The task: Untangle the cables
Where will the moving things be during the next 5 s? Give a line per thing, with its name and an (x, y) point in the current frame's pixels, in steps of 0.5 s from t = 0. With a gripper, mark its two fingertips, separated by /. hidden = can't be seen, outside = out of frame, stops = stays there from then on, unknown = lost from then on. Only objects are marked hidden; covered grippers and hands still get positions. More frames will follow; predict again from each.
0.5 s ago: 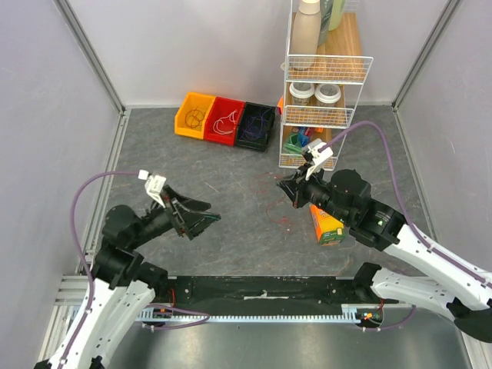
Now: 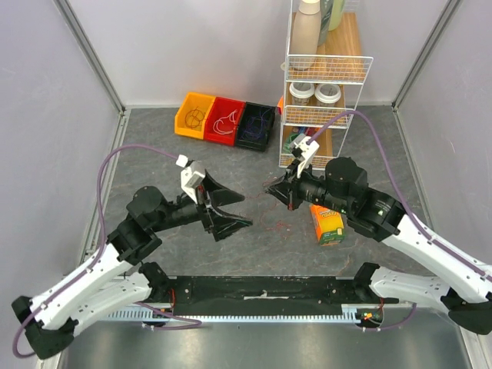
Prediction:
thin red cable: (270, 208) (269, 211) (268, 214) (259, 221) (253, 226) (250, 228) (236, 204) (211, 136) (201, 93) (196, 99) (196, 115)
robot's left gripper: (246, 197)/(253, 218) (266, 181)/(278, 206) (268, 189)/(272, 197) (263, 211)/(263, 211) (258, 219)/(258, 219) (252, 222)/(252, 222) (248, 194)/(248, 194) (206, 129)/(206, 129) (199, 81)/(199, 81) (195, 95)/(195, 95) (195, 115)/(195, 115)
robot's right gripper: (265, 188)/(265, 188) (259, 193)/(259, 193) (257, 193)/(257, 193) (263, 194)/(263, 194) (269, 198)/(269, 198) (273, 212)/(273, 212) (268, 211)/(273, 207) (284, 205)/(302, 198) (283, 212)/(300, 205) (280, 212)/(297, 204) (278, 214)/(294, 206)

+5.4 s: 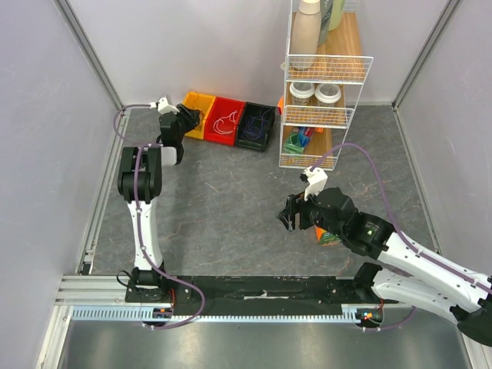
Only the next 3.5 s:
thin red cable: (198, 116) (200, 107) (200, 107) (201, 106) (198, 111) stops
robot's left gripper: (192, 115)/(198, 111) (186, 110)/(197, 104) (194, 97)/(203, 92) (201, 101)/(207, 97) (198, 110)/(198, 110) (196, 120)/(197, 120) (189, 115)/(197, 109) (180, 127)/(187, 119)
robot's right gripper: (278, 214)/(294, 206) (281, 215)/(297, 206) (284, 217)/(300, 209) (284, 215)/(300, 208) (284, 215)/(300, 207) (283, 215)/(300, 207) (282, 217)/(298, 209) (287, 216)/(305, 208)

